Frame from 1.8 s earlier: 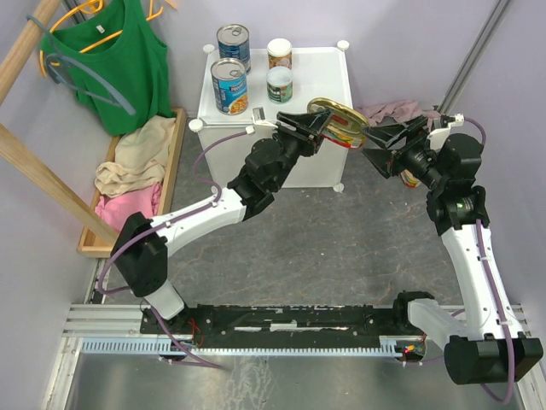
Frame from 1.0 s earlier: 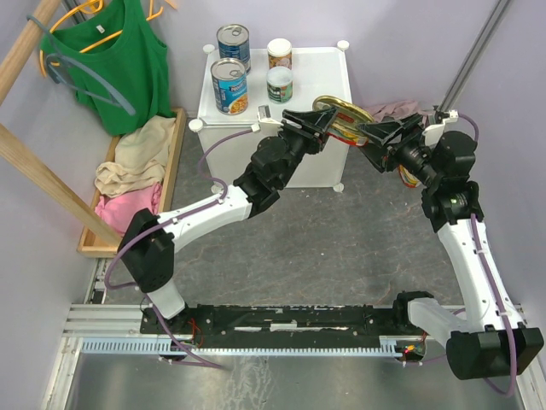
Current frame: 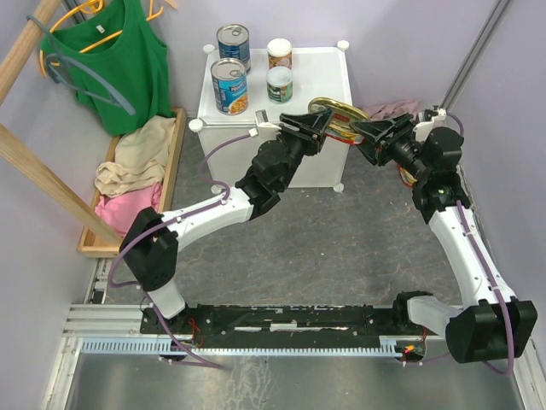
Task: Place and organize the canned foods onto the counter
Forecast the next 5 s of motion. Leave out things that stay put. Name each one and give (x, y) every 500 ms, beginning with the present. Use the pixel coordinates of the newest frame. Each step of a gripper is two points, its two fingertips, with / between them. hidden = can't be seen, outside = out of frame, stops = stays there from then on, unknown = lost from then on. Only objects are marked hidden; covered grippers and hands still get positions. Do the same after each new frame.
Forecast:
oval gold fish tin: (340, 120) (334, 120) (336, 114) (337, 109) (334, 101) (331, 93) (333, 88) stops
robot's left gripper: (332, 121)/(334, 110) (328, 122)/(329, 111) (326, 127)/(327, 112) (322, 131)/(323, 116) (312, 142)/(313, 127) (302, 147)/(302, 133) stops
robot's right gripper: (353, 123)/(352, 136) (350, 121)/(349, 134) (351, 117)/(350, 129) (352, 111)/(351, 124) (349, 102)/(350, 114) (346, 93)/(348, 105) (348, 87)/(350, 100) (345, 83)/(347, 96) (345, 84)/(348, 96) (345, 82)/(351, 97) (343, 79)/(351, 98)

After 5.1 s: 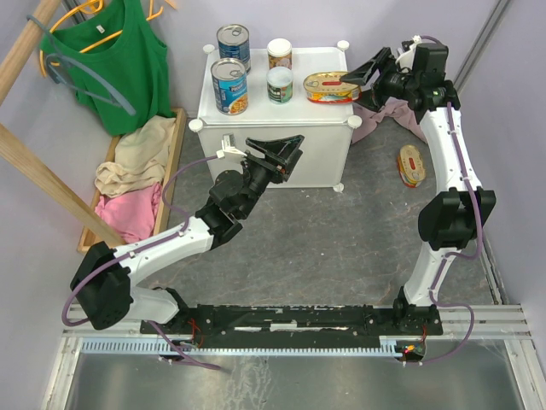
oval gold fish tin: (332, 87) (333, 88) (334, 89) (334, 89) (334, 89) (334, 89) (334, 89) (333, 88) (327, 86) (326, 85) (324, 80)
robot's left gripper: (300, 150)/(302, 136) (300, 150)/(302, 137) (300, 150)/(302, 137) (298, 151)/(301, 138) (299, 145)/(308, 134) (305, 143)/(318, 135) (304, 139)/(318, 134) (299, 137)/(315, 132) (294, 136)/(310, 132) (283, 142)/(298, 139) (277, 146)/(292, 143)
robot's right gripper: (343, 79)/(351, 97) (345, 81)/(355, 98) (350, 85)/(360, 102) (357, 82)/(370, 98) (377, 97)/(385, 102) (359, 107)/(360, 107) (350, 109)/(351, 109) (345, 103)/(346, 103) (334, 103)/(334, 103) (325, 100)/(325, 100) (324, 94)/(324, 94)

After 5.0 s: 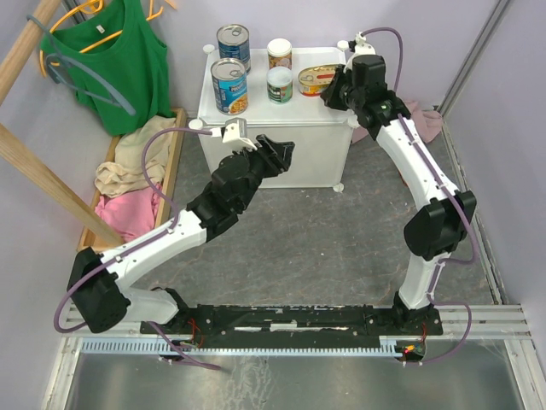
oval gold fish tin: (323, 79) (322, 78) (322, 77) (322, 74) (322, 71) (322, 67) (322, 64) stops
robot's left gripper: (277, 146)/(292, 143) (274, 147)/(289, 144) (272, 148)/(287, 145) (270, 149)/(285, 146) (269, 148)/(284, 145) (269, 147)/(284, 144) (268, 147)/(282, 144) stops
robot's right gripper: (324, 94)/(324, 94) (312, 94)/(312, 94) (311, 91)/(311, 91) (313, 86)/(313, 86) (319, 84)/(319, 84) (322, 79)/(322, 79) (316, 79)/(316, 79) (312, 77)/(312, 77) (315, 76)/(315, 76) (326, 75)/(326, 75) (332, 76)/(332, 76)

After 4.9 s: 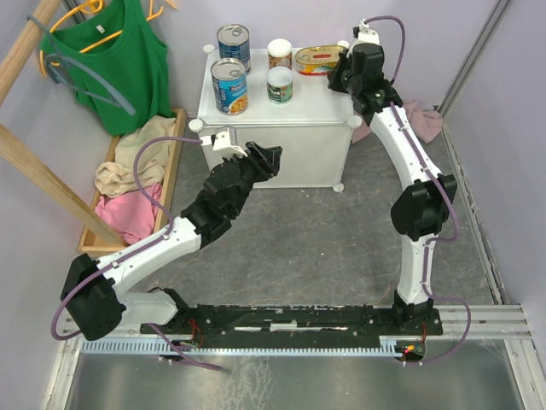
robot's left gripper: (265, 150)/(279, 147) (259, 150)/(275, 147) (262, 171)/(283, 170) (264, 188)/(283, 188) (266, 190)/(286, 189) (267, 189)/(286, 189) (264, 187)/(283, 187) (264, 187)/(283, 187) (265, 187)/(284, 187) (263, 185)/(281, 186) (258, 186)/(276, 186)
robot's right gripper: (331, 75)/(331, 75) (358, 94)/(377, 100) (383, 152)/(412, 163) (392, 163)/(419, 173) (399, 162)/(425, 171) (406, 157)/(433, 164) (405, 154)/(431, 161) (401, 153)/(427, 159) (400, 156)/(424, 163) (400, 159)/(422, 165) (394, 160)/(415, 166)

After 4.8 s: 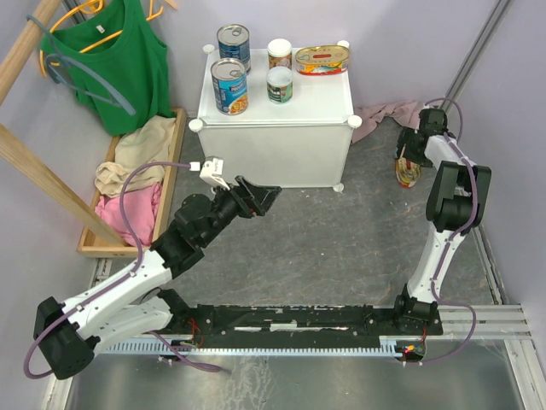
oval gold fish tin: (409, 167) (393, 181) (372, 201) (347, 231) (323, 252) (300, 254) (281, 244) stops
robot's left gripper: (261, 187)/(279, 187) (254, 189)/(273, 188) (251, 195)/(269, 193) (248, 203)/(268, 200) (243, 214)/(262, 211) (243, 227)/(263, 223) (234, 228)/(253, 222) (232, 228)/(253, 222) (231, 223)/(252, 216) (230, 224)/(250, 218) (229, 226)/(249, 220)
robot's right gripper: (396, 160)/(418, 165) (389, 167)/(409, 174) (362, 194)/(383, 201) (334, 225)/(357, 227) (307, 252)/(330, 246) (285, 252)/(307, 244) (265, 243)/(285, 233) (266, 241)/(288, 228) (270, 249)/(291, 234) (273, 255)/(295, 240) (274, 255)/(291, 242)

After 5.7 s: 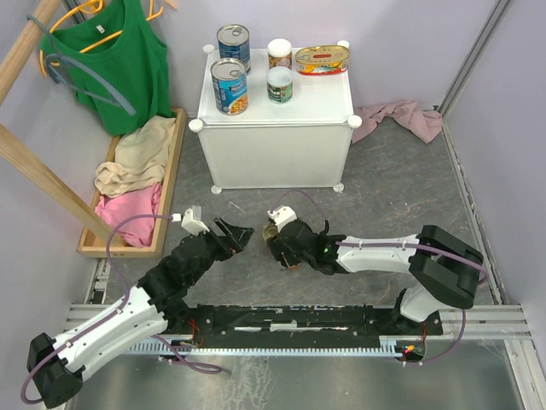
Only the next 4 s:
oval gold fish tin: (282, 246) (279, 246) (271, 244) (268, 242) (265, 238) (266, 238) (268, 234) (272, 227) (283, 205)
robot's left gripper: (235, 237)/(252, 229) (246, 239)/(260, 230) (250, 240)/(263, 230) (254, 238)/(265, 229) (258, 236)/(263, 230) (259, 234)/(263, 229) (262, 230)/(265, 224) (264, 224)/(267, 217) (274, 205)/(277, 198)
robot's right gripper: (276, 257)/(293, 244) (275, 259)/(292, 245) (267, 257)/(284, 241) (264, 257)/(281, 240) (262, 255)/(279, 237) (264, 254)/(281, 236) (266, 251)/(285, 232) (269, 244)/(293, 223) (297, 210)/(325, 206)

